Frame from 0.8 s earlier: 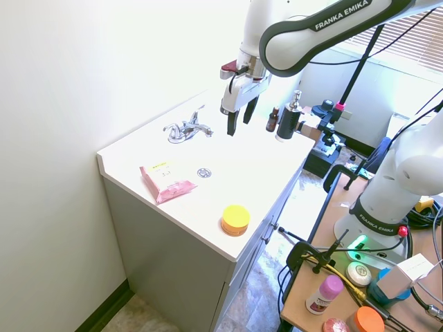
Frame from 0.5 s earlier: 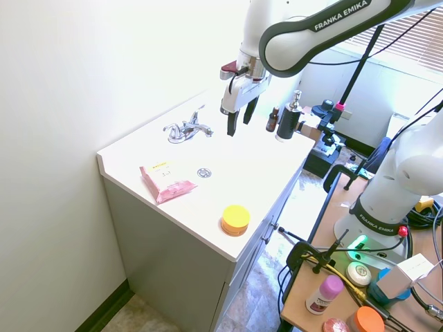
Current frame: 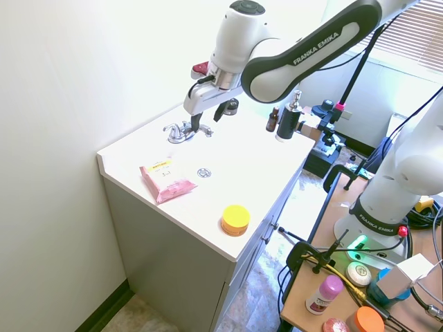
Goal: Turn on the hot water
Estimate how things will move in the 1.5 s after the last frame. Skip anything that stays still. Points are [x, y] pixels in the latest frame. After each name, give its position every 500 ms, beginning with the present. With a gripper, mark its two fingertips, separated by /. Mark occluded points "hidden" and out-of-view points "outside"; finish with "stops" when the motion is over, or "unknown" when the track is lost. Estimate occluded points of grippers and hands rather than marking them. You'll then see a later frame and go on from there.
robot gripper: [195, 132]/[216, 121] [171, 124]/[193, 115] [165, 125]/[187, 116] [170, 131]/[190, 120]

